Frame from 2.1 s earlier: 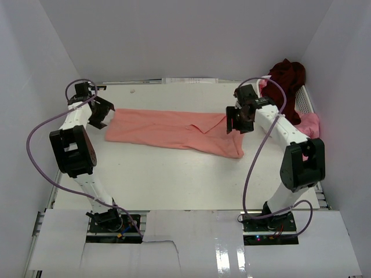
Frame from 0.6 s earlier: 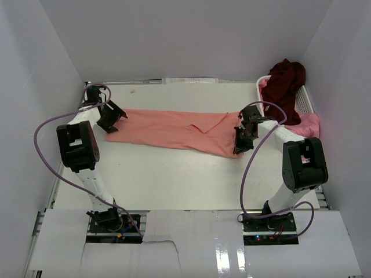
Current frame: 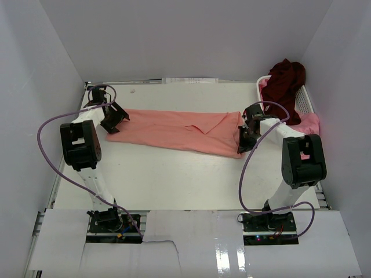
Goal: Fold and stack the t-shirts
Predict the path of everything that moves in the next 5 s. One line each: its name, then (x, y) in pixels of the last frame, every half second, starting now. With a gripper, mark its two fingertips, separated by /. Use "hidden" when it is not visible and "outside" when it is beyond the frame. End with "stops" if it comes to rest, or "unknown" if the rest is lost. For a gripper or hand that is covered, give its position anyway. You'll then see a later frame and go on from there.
robot's left gripper: (118, 130)/(128, 120) (117, 130)/(127, 120) (117, 130)/(127, 120) (132, 117)/(143, 107) (165, 129)/(174, 123) (178, 137)/(187, 131) (180, 139)/(188, 133) (179, 141)/(188, 135) (179, 141)/(187, 136) (175, 140)/(185, 135) (139, 116)/(151, 110)
robot's right gripper: (239, 152)/(239, 152) (242, 152)/(244, 152) (243, 137)/(254, 138) (221, 127)/(229, 129) (204, 125)/(210, 128) (200, 130)/(207, 133) (201, 132)/(208, 136) (199, 127)/(205, 130) (192, 113)/(198, 116) (194, 110)/(200, 113) (209, 141)/(217, 142)

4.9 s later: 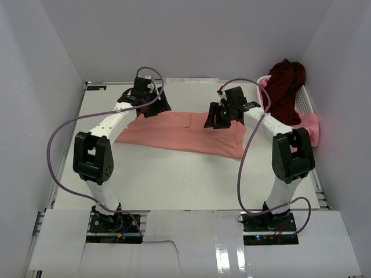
salmon pink t-shirt: (181, 131) (181, 131) (180, 130) (177, 128) (174, 131) (183, 141) (185, 151) (185, 151) (185, 151) (185, 150) (184, 147)
robot's left gripper: (156, 114)/(169, 109) (134, 125)/(146, 120) (131, 125)/(143, 120) (125, 134)/(138, 129) (141, 153)/(154, 148) (170, 177)/(182, 170) (184, 195)/(196, 188) (171, 171)/(186, 163) (170, 133)/(183, 128) (175, 128)/(185, 122) (174, 123)/(184, 117)
robot's right gripper: (205, 127)/(213, 128) (214, 147)/(223, 147) (215, 146)/(224, 146) (213, 133)/(222, 133) (211, 111)/(220, 112) (204, 99)/(215, 103) (196, 96)/(205, 101) (205, 88)/(214, 94) (195, 123)/(205, 126) (191, 137)/(201, 141) (188, 130)/(197, 134)

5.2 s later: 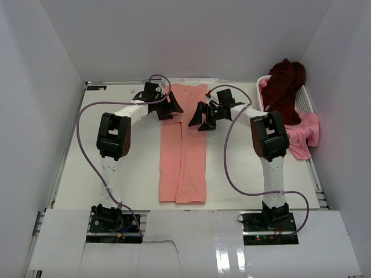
robot's left gripper: (172, 117)/(182, 112) (170, 111)/(181, 105) (157, 125)/(169, 121) (161, 181)/(173, 178) (157, 190)/(171, 186) (158, 187)/(168, 184) (161, 186)/(167, 184) (163, 188)/(163, 188) stops
robot's right gripper: (189, 125)/(199, 129) (192, 122)/(202, 126) (198, 148)/(210, 148) (202, 189)/(216, 187) (200, 195)/(210, 193) (203, 195)/(206, 194) (204, 195)/(206, 194) (205, 195)/(205, 195) (205, 196)/(205, 196) (208, 196)/(208, 196) (207, 196)/(209, 196)

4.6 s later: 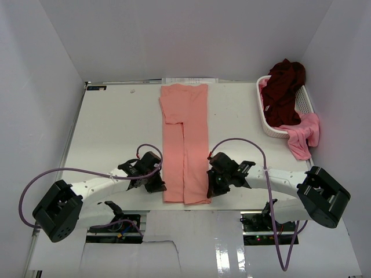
salmon pink t-shirt: (185, 144) (185, 144) (185, 147) (185, 147) (185, 148) (185, 148) (185, 145) (184, 137) (183, 131) (183, 129) (183, 127)
robot's left gripper: (165, 190)/(165, 190) (165, 190)/(165, 190) (164, 197)/(165, 196) (163, 202)/(167, 200) (165, 203)/(165, 203) (163, 199)/(163, 199) (165, 194)/(165, 194) (164, 172)/(164, 172) (162, 153)/(162, 153) (165, 146)/(165, 146) (166, 138)/(166, 138)
robot's right gripper: (209, 196)/(209, 196) (202, 195)/(210, 194) (205, 194)/(213, 195) (203, 199)/(210, 200) (209, 203)/(209, 203) (214, 200)/(214, 200) (210, 194)/(210, 194) (204, 175)/(204, 175) (203, 158)/(203, 158) (202, 149)/(202, 149) (202, 142)/(202, 142)

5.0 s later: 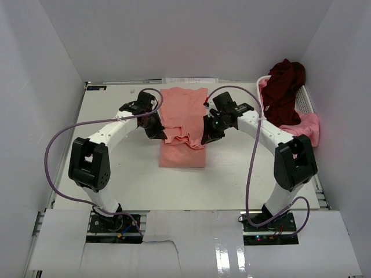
robot's left gripper: (166, 138)/(166, 138) (167, 137)/(167, 137) (164, 136)/(164, 136) (166, 132)/(166, 132) (167, 129)/(167, 129) (167, 130)/(167, 130) (166, 129)/(166, 129) (161, 121)/(169, 116) (162, 124)/(171, 118) (173, 142)/(173, 142) (179, 143)/(179, 143)
robot's right gripper: (202, 143)/(202, 143) (203, 137)/(203, 137) (202, 135)/(202, 135) (202, 131)/(202, 131) (203, 132)/(203, 132) (202, 128)/(202, 128) (200, 125)/(203, 126) (197, 118)/(203, 119) (196, 130)/(200, 131) (183, 133)/(183, 133) (177, 133)/(177, 133)

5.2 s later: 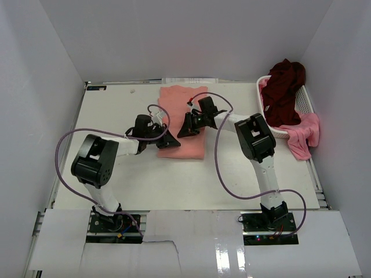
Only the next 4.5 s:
robot's left gripper: (181, 145)/(181, 145) (180, 154)/(180, 154) (179, 157)/(179, 157) (182, 158)/(182, 158) stops
robot's right gripper: (178, 136)/(178, 136) (177, 137)/(177, 137) (177, 126)/(177, 126) (184, 114)/(188, 116) (202, 156)/(215, 158) (201, 167)/(212, 172) (197, 157)/(204, 164) (199, 155)/(205, 159) (202, 156)/(205, 157) (202, 154)/(206, 156)

